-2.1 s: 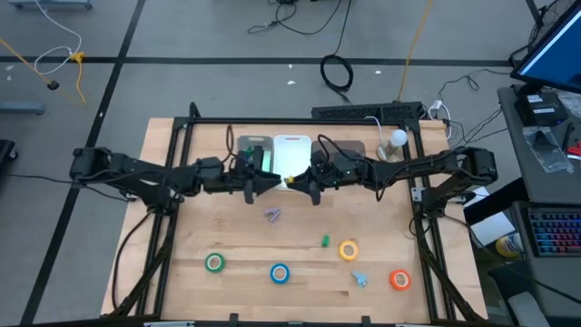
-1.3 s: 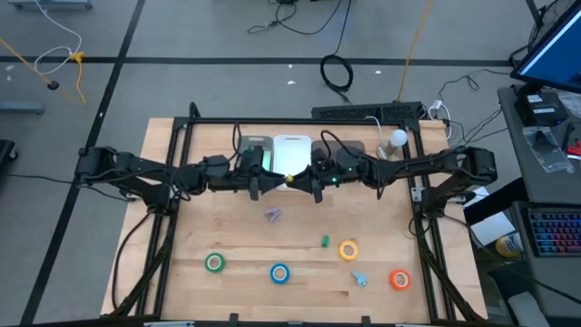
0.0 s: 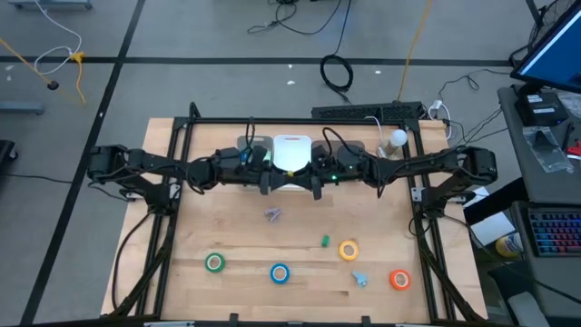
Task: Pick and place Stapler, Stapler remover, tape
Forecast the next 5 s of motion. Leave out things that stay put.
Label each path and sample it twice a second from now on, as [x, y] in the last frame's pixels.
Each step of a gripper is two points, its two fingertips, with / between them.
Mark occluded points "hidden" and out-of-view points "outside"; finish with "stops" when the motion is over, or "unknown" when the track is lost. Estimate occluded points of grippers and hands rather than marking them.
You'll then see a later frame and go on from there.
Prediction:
robot's left gripper: [295, 175]/[296, 179] [295, 168]/[295, 172] [295, 172]/[295, 176] [295, 172]/[295, 176] [294, 175]/[295, 179] [294, 176]/[295, 178] [294, 172]/[294, 175] [294, 171]/[294, 173] [293, 166]/[293, 168] [270, 155]/[272, 157] [243, 155]/[247, 157]

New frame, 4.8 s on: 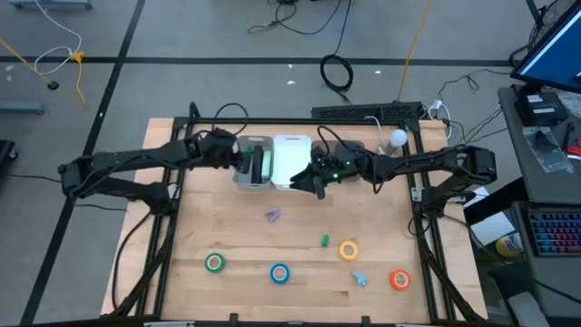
robot's left gripper: [245, 156]/[249, 158] [244, 156]/[248, 158] [248, 155]/[252, 157] [248, 155]/[252, 157] [248, 155]/[252, 157] [245, 153]/[254, 157] [243, 139]/[253, 143] [242, 141]/[247, 147] [248, 160]/[248, 171] [249, 166]/[249, 178] [249, 167]/[250, 179]
robot's right gripper: [290, 184]/[291, 179] [290, 182]/[290, 177] [290, 182]/[290, 176] [290, 182]/[290, 176] [290, 182]/[290, 176] [290, 181]/[290, 176] [290, 182]/[291, 177] [293, 199]/[292, 192] [309, 238]/[306, 230] [325, 234]/[319, 224] [324, 228]/[318, 219]

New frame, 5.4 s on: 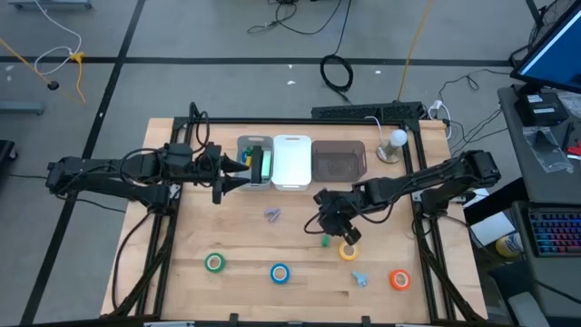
small green stapler: [326, 241] [326, 241] [326, 241] [326, 241] [325, 240] [325, 240] [323, 240] [322, 238] [320, 235] [308, 213] [298, 192]
robot's left gripper: [249, 167]/[250, 179] [249, 165]/[250, 177] [249, 165]/[251, 177] [249, 165]/[251, 177] [249, 165]/[251, 177] [249, 165]/[251, 176] [249, 165]/[251, 176] [248, 164]/[251, 176] [249, 163]/[251, 175] [249, 163]/[251, 174] [263, 169]/[267, 180]
robot's right gripper: [325, 231]/[318, 223] [328, 243]/[320, 235] [329, 244]/[320, 236] [327, 248]/[318, 240] [326, 243]/[318, 236] [327, 241]/[321, 235] [327, 240]/[323, 236] [325, 238]/[323, 235] [322, 234]/[320, 231] [310, 214]/[309, 210] [300, 192]/[299, 188]

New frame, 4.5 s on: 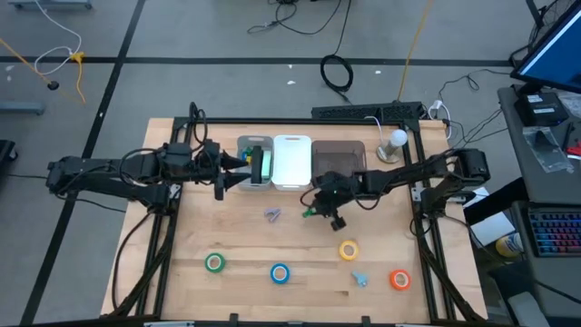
small green stapler: [308, 213] [298, 192] [291, 182] [287, 177] [287, 176] [287, 176] [287, 178] hidden hidden hidden [249, 171]
robot's left gripper: [249, 163]/[251, 174] [263, 169]/[267, 180] [279, 172]/[282, 185] [281, 171]/[284, 184] [288, 172]/[291, 185] [289, 172]/[292, 184] [290, 176]/[291, 180] [289, 171]/[290, 174] [262, 153]/[265, 156] [248, 159]/[251, 161] [244, 165]/[248, 166]
robot's right gripper: [310, 214]/[309, 210] [300, 192]/[299, 188] [290, 181]/[290, 177] [289, 181]/[289, 177] [289, 180]/[289, 176] [289, 180]/[289, 176] [289, 182]/[288, 179] [289, 185]/[289, 178] [293, 194]/[294, 182] stops

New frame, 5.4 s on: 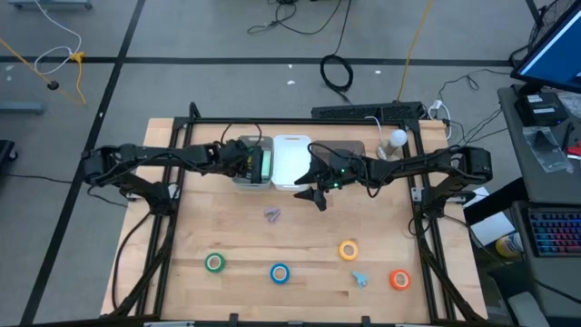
robot's left gripper: [244, 167]/[247, 168] [246, 166]/[250, 167] [245, 164]/[252, 167] [248, 154]/[255, 157] [243, 148]/[248, 151] [243, 149]/[248, 153] [241, 160]/[243, 168] [227, 168]/[227, 177] [224, 180]/[223, 189] [223, 205]/[223, 212] [206, 241]/[208, 250]
robot's right gripper: [294, 194]/[295, 183] [294, 194]/[295, 183] [294, 194]/[295, 183] [294, 194]/[295, 184] [294, 194]/[295, 184] [294, 194]/[295, 183] [301, 194]/[301, 182] [335, 189]/[335, 177] [353, 192]/[352, 181] stops

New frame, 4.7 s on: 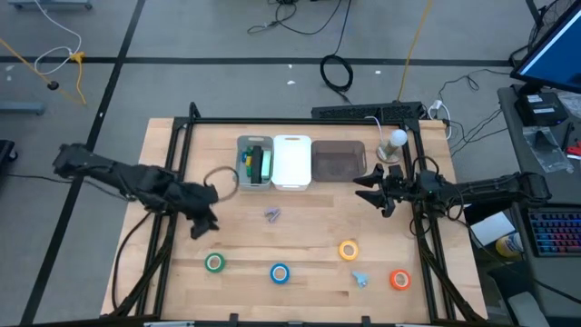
green tape roll: [214, 263] [214, 263] [214, 263] [214, 263] hidden hidden [254, 236] [267, 208] [279, 188] [283, 187] [285, 185]
robot's left gripper: [218, 220]/[219, 228] [203, 246]/[206, 255] [205, 247]/[208, 256] [207, 248]/[210, 257] [207, 250]/[210, 258] [211, 255]/[212, 257] [247, 239]/[248, 241] [277, 198]/[278, 200] [281, 178]/[282, 179] [285, 181]/[286, 183] [286, 179]/[287, 180]
robot's right gripper: [355, 194]/[353, 184] [355, 194]/[353, 184] [355, 194]/[353, 184] [355, 194]/[353, 184] [355, 194]/[353, 184] [356, 190]/[353, 184] [358, 178]/[356, 173] [355, 184]/[352, 175] [327, 194]/[327, 182] [306, 201]/[306, 187] [295, 197]/[296, 180]

